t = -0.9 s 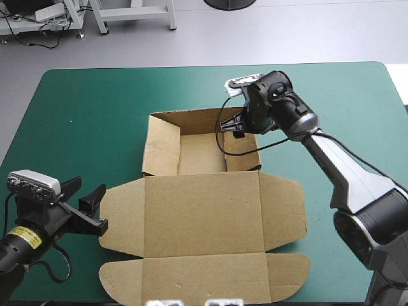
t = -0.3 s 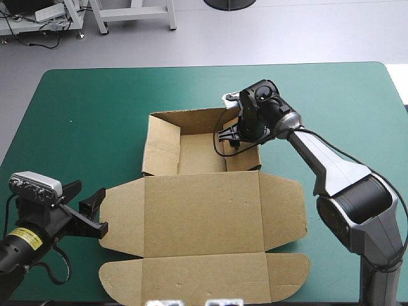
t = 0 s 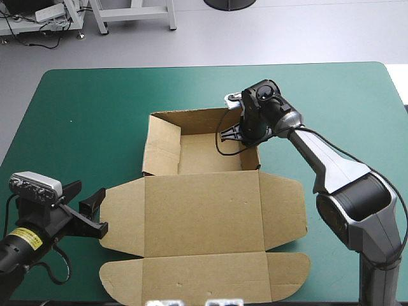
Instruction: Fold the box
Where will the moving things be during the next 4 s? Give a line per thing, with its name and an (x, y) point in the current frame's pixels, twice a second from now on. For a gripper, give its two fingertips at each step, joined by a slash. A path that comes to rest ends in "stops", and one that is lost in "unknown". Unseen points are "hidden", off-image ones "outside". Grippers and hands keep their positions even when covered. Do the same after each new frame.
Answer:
open cardboard box: (204, 213) (235, 201) (305, 173) (333, 171) stops
left gripper: (80, 182)/(104, 189) (87, 187)/(96, 190) (89, 187)/(94, 189) (89, 187)/(94, 189) (89, 189)/(94, 190) (88, 196)/(93, 197) (87, 203)/(92, 205) (94, 216)/(98, 218) (99, 221)/(104, 223)
right gripper: (244, 149)/(247, 147) (270, 137)/(273, 135) (367, 126)/(370, 124) (402, 137)/(405, 136) (391, 139)/(394, 137) (337, 144)/(340, 142) (276, 153)/(280, 149) (299, 237)/(308, 232) (302, 240)/(306, 237)

